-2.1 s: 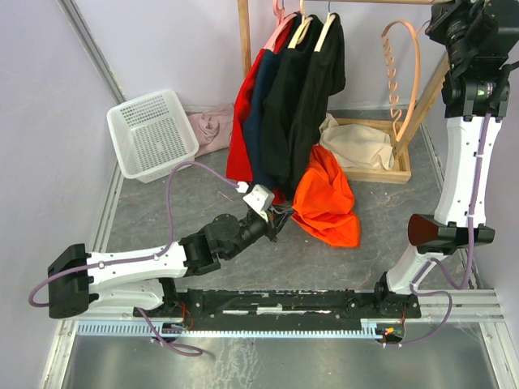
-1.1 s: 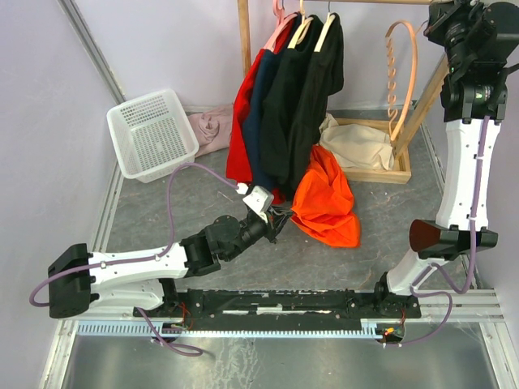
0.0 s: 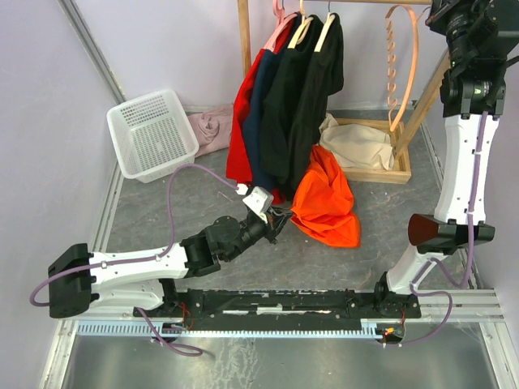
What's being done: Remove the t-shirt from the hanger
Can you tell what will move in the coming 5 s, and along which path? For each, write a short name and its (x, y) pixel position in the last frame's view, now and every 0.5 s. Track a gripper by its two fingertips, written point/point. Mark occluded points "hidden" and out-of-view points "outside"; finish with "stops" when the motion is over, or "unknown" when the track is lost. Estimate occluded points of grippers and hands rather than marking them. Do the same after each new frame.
orange t-shirt: (326, 199) (326, 199) (326, 199) (325, 199) (324, 200) (323, 204) (322, 208) stops
robot's left gripper: (293, 210)/(293, 210) (292, 211)/(292, 211) (291, 211)/(291, 211) (291, 211)/(291, 211) (291, 211)/(291, 211) (298, 233)/(298, 233) (303, 232)/(303, 232) (315, 205)/(335, 220) (317, 208)/(339, 224) (316, 212)/(338, 227) (314, 216)/(332, 226)
robot's right gripper: outside outside outside outside (435, 2)/(442, 6) (424, 58)/(436, 64) (406, 115)/(421, 120) (392, 148)/(408, 152) (395, 162)/(414, 166) stops

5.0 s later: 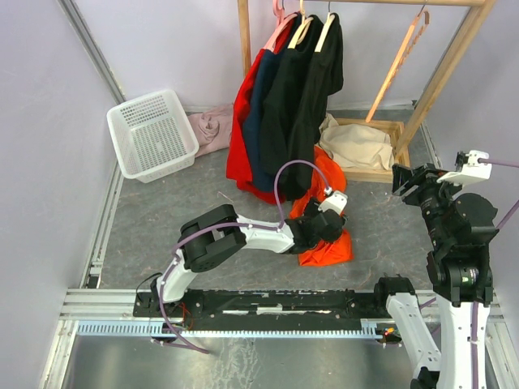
orange t-shirt: (324, 210) (323, 208) (317, 229) (302, 247) (253, 215) (205, 177) (189, 127) (169, 107) (159, 117) (158, 129) (156, 132)
orange wavy hanger: (397, 64) (406, 66) (406, 68) (405, 67) (401, 65) (403, 66) (411, 67) (409, 67) (409, 67) (417, 66) (409, 66)
robot's left gripper: (314, 215)/(333, 226) (320, 219)/(323, 220) (316, 241)/(319, 243) (294, 223)/(299, 225) (214, 196)/(219, 196) (178, 158)/(183, 157) (166, 95)/(170, 93) (149, 86)/(154, 84) (140, 95)/(144, 93) (139, 109)/(142, 106) (138, 114)/(142, 111)
robot's right gripper: (396, 164)/(415, 168) (396, 164)/(415, 168) (397, 164)/(416, 168) (395, 162)/(414, 166) (393, 162)/(412, 166) (389, 161)/(408, 165) (386, 163)/(404, 166) (383, 163)/(401, 166) (380, 162)/(397, 165) stops

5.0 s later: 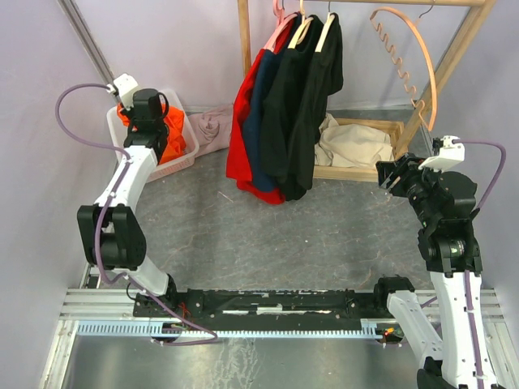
orange t-shirt: (156, 132) (153, 137) (151, 142) (156, 148) (160, 154) (164, 164) (169, 180) (172, 191) stops
white plastic basket: (152, 135) (152, 135) (152, 135) (152, 135) (152, 136) (153, 145) (157, 160) (161, 171) stops
robot's left gripper: (138, 115)/(142, 112) (133, 123)/(136, 120) (132, 133)/(134, 130) (140, 143)/(143, 140) (147, 153)/(158, 141) (148, 171)/(165, 153) (154, 194)/(171, 175) (156, 189)/(175, 170) (149, 166)/(170, 146) (188, 170)/(214, 162) (205, 185)/(233, 183)
robot's right gripper: (378, 162)/(395, 165) (378, 162)/(395, 164) (377, 162)/(394, 165) (377, 162)/(394, 165) (376, 162)/(393, 165) (374, 162)/(391, 164) (373, 163)/(389, 165) (372, 163)/(389, 165) (371, 163)/(387, 165) (374, 143)/(389, 144) (317, 91)/(336, 89)

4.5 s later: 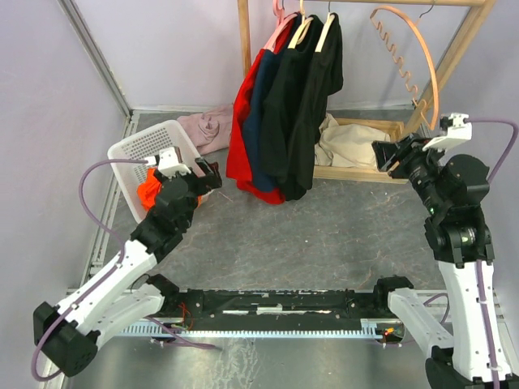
black printed t-shirt: (315, 101) (315, 101) (315, 101) (315, 101) (315, 101) (315, 102) (319, 104) (326, 104) (334, 106) (344, 115) (350, 138)
cream hanger with metal hook: (326, 32) (326, 32) (326, 32) (326, 32) (326, 32) (326, 32) (327, 28) (336, 26) (349, 24) (365, 31) (371, 61)
robot's left gripper: (188, 170)/(215, 163) (205, 185)/(233, 183) (202, 188)/(230, 186) (200, 190)/(228, 188) (200, 189)/(227, 188) (203, 190)/(230, 189) (205, 189)/(232, 189) (207, 188)/(235, 188) (212, 187)/(239, 188) (219, 187)/(246, 190) (232, 184)/(258, 192)
robot's right gripper: (374, 142)/(389, 143) (316, 91)/(335, 89) (305, 67)/(328, 66) (302, 54)/(326, 54) (306, 54)/(330, 54) (312, 56)/(329, 57) (324, 58)/(329, 58) (342, 54)/(346, 54) (350, 48)/(355, 48) (370, 54)/(375, 54) (375, 90)/(379, 90)

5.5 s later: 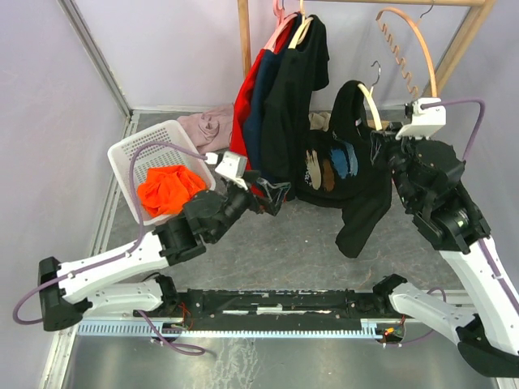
black printed t-shirt: (353, 169) (356, 184) (358, 189) (358, 191) (358, 193) (358, 195) stops
cream hanger with metal hook: (369, 101) (371, 128) (373, 136) (372, 140) (371, 143) (370, 147) (370, 146) (370, 146) (369, 146) stops
robot's left gripper: (261, 172)/(288, 183) (296, 156)/(325, 170) (326, 137)/(356, 152) (332, 123)/(359, 135) (356, 127)/(356, 127) (358, 153)/(358, 153) (362, 164)/(362, 165) (349, 152)/(364, 169) (352, 149)/(365, 165) (367, 125)/(377, 139) (371, 127)/(377, 134)
robot's right gripper: (376, 131)/(381, 131) (379, 158)/(383, 158) (382, 167)/(386, 167) (386, 175)/(390, 174) (382, 176)/(386, 175) (378, 174)/(382, 174) (377, 173)/(381, 173) (377, 173)/(381, 173) (376, 173)/(380, 173) (373, 174)/(377, 173) (372, 174)/(375, 173)

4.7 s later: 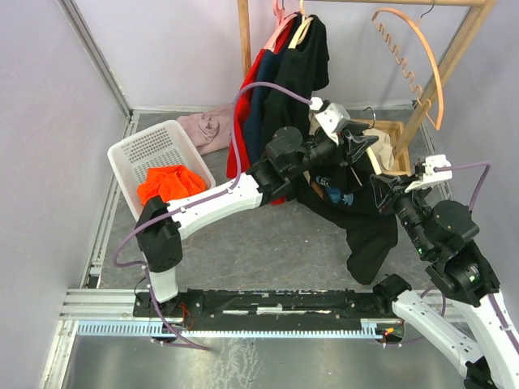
black printed t-shirt: (355, 195) (354, 195) (352, 195) (351, 195) (349, 195) (342, 188) (329, 168) (317, 150) (321, 157) stops
cream hanger with metal hook: (367, 147) (365, 147) (364, 147) (362, 146) (361, 146) (356, 141) (345, 120) (335, 102) (335, 109) stops
robot's left gripper: (371, 127)/(379, 138) (371, 126)/(376, 134) (368, 126)/(377, 140) (374, 121)/(384, 137) (375, 115)/(384, 129) (376, 120)/(376, 120) (361, 110)/(361, 110) (357, 67)/(357, 67) (357, 75)/(357, 75) stops
robot's right gripper: (372, 174)/(376, 174) (371, 173)/(375, 172) (369, 173)/(373, 173) (367, 173)/(371, 173) (366, 174)/(369, 173) (364, 175)/(367, 174) (360, 179)/(379, 174) (355, 188)/(373, 183) (336, 182)/(352, 175) (299, 185)/(311, 175) (282, 193)/(285, 190)

